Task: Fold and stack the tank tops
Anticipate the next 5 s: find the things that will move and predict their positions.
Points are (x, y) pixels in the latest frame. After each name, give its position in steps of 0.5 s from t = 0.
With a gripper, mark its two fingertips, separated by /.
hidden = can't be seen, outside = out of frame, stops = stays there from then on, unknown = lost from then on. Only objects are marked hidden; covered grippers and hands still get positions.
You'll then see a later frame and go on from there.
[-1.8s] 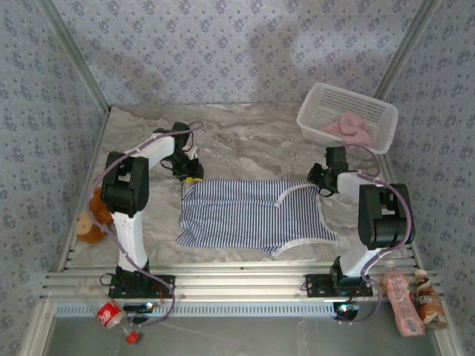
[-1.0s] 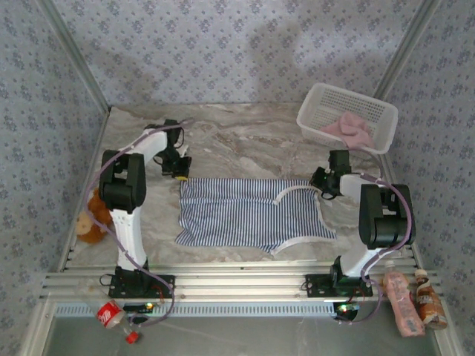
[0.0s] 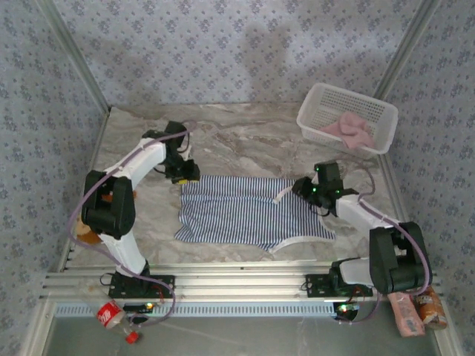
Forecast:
blue and white striped tank top: (253, 211) (252, 205) (246, 188) (246, 188) (246, 188) (246, 188) (247, 189) (245, 191) (242, 192) (240, 191) (236, 189)
robot's left gripper: (186, 182)/(195, 181) (189, 195)/(195, 194) (183, 176)/(192, 173) (170, 217)/(180, 213) (171, 226)/(180, 221) (174, 219)/(181, 215) (176, 215)/(180, 213) (176, 208)/(176, 208) (169, 220)/(170, 220) (169, 204)/(170, 203) (168, 198)/(170, 197)
robot's right gripper: (295, 187)/(300, 190) (291, 191)/(296, 194) (284, 174)/(291, 177) (264, 197)/(274, 192) (260, 226)/(264, 215) (260, 229)/(262, 219) (260, 233)/(261, 224) (261, 227)/(261, 226) (264, 228)/(264, 227) (260, 213)/(260, 213) (257, 197)/(257, 197)

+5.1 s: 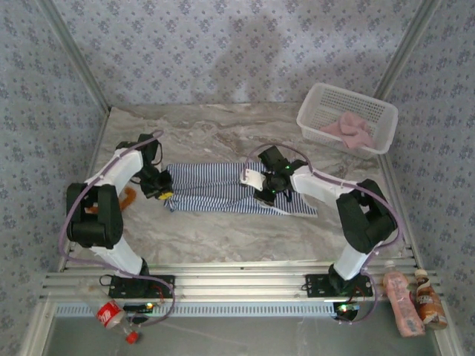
blue and white striped tank top: (235, 188) (234, 187) (233, 186) (233, 186) (233, 186) (230, 186) (229, 185) (229, 185) (230, 185) (228, 187) (224, 191)
robot's left gripper: (168, 197)/(170, 196) (165, 197)/(167, 196) (161, 196)/(169, 192) (170, 197)/(179, 192) (177, 204)/(186, 200) (164, 197)/(174, 194) (150, 200)/(160, 197) (151, 195)/(162, 191) (169, 180)/(180, 177) (167, 205)/(177, 202) (187, 240)/(198, 234)
robot's right gripper: (256, 195)/(256, 195) (250, 186)/(250, 186) (251, 186)/(252, 184) (258, 183)/(261, 178) (256, 200)/(261, 196) (255, 204)/(261, 200) (258, 205)/(265, 202) (267, 203)/(277, 202) (271, 205)/(282, 206) (275, 196)/(286, 196) (263, 166)/(272, 163)

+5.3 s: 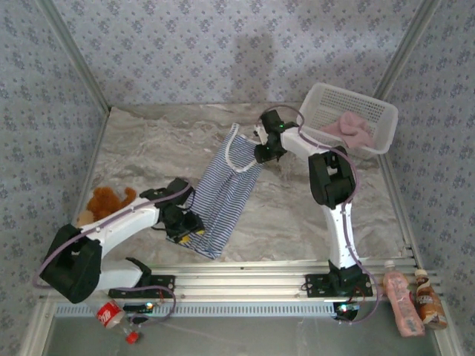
blue and white striped tank top: (221, 193) (221, 193) (226, 189) (230, 185) (232, 184) (232, 184) (233, 185) (233, 179) (232, 171) (231, 163) (231, 156)
robot's left gripper: (189, 238)/(200, 232) (177, 218)/(189, 214) (183, 221)/(193, 218) (203, 222)/(212, 217) (199, 227)/(210, 222) (202, 239)/(213, 233) (203, 240)/(211, 236) (207, 235)/(208, 235) (204, 206)/(205, 205) (203, 171)/(205, 170) (205, 160)/(208, 158)
robot's right gripper: (260, 158)/(270, 155) (235, 187)/(243, 181) (220, 200)/(225, 195) (231, 190)/(236, 184) (242, 205)/(248, 192) (248, 244)/(248, 228) (249, 249)/(247, 235) (247, 241)/(247, 237) (245, 215)/(245, 212) (243, 180)/(243, 178) (243, 169)/(244, 166)

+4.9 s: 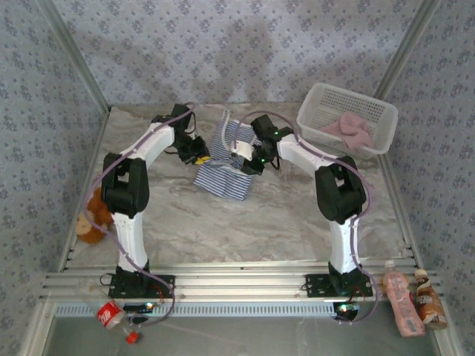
blue and white striped tank top: (231, 157) (232, 149) (232, 147) (233, 144) (233, 142) (233, 142) (233, 142) (233, 145) (232, 167) (230, 186) (230, 185)
robot's left gripper: (205, 161)/(207, 159) (207, 151)/(208, 150) (208, 135)/(209, 135) (213, 139)/(214, 138) (205, 134)/(214, 129) (195, 154)/(205, 150) (192, 162)/(202, 160) (197, 165)/(198, 164) (198, 197)/(198, 197) (190, 215)/(197, 213) (206, 216)/(211, 215)
robot's right gripper: (243, 170)/(244, 168) (243, 159)/(244, 157) (244, 152)/(244, 149) (245, 147)/(246, 144) (253, 132)/(257, 126) (239, 159)/(243, 150) (233, 167)/(237, 160) (231, 181)/(234, 173) (236, 205)/(239, 197) (229, 205)/(233, 194) (228, 201)/(232, 189)

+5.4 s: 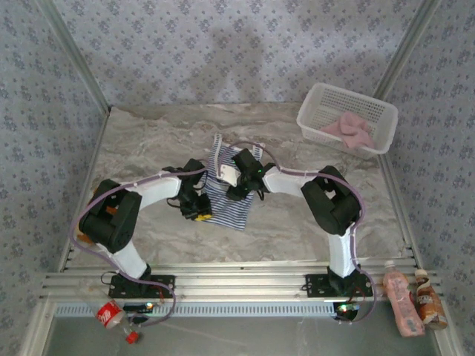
blue and white striped tank top: (230, 185) (228, 186) (224, 188) (221, 186) (220, 182) (218, 177) (217, 173) (217, 173) (217, 172) (213, 181) (209, 192)
robot's left gripper: (204, 218)/(208, 217) (201, 220)/(205, 219) (197, 221)/(201, 220) (201, 201)/(207, 200) (202, 185)/(207, 184) (196, 179)/(205, 178) (183, 198)/(194, 195) (186, 210)/(195, 206) (192, 208)/(193, 207) (183, 211)/(183, 211) (169, 205)/(170, 205)
robot's right gripper: (229, 193)/(234, 182) (236, 179)/(241, 169) (241, 182)/(246, 172) (241, 204)/(245, 192) (243, 190)/(249, 180) (247, 176)/(255, 170) (240, 208)/(244, 195) (233, 217)/(234, 203) (232, 209)/(232, 207) (227, 218)/(227, 218) (213, 222)/(213, 221)

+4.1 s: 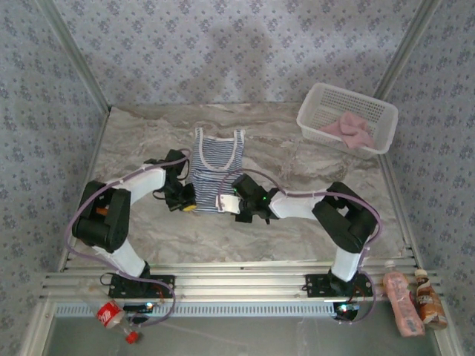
blue and white striped tank top: (217, 172) (213, 183) (208, 194) (204, 205) (202, 207) (196, 211) (197, 214) (202, 211) (207, 205) stops
robot's left gripper: (192, 208)/(192, 207) (180, 211)/(180, 211) (169, 202)/(171, 202) (184, 181)/(187, 180) (188, 177)/(190, 176) (161, 202)/(164, 201) (181, 195)/(183, 194) (193, 182)/(195, 181) (193, 174)/(199, 172) (178, 178)/(189, 174) (183, 187)/(194, 186)
robot's right gripper: (232, 209)/(232, 208) (224, 222)/(224, 222) (214, 218)/(214, 218) (221, 194)/(221, 194) (217, 194)/(218, 194) (197, 224)/(197, 224) (214, 216)/(214, 216) (228, 205)/(229, 204) (233, 197)/(237, 195) (234, 181)/(240, 177) (216, 224)/(221, 215)

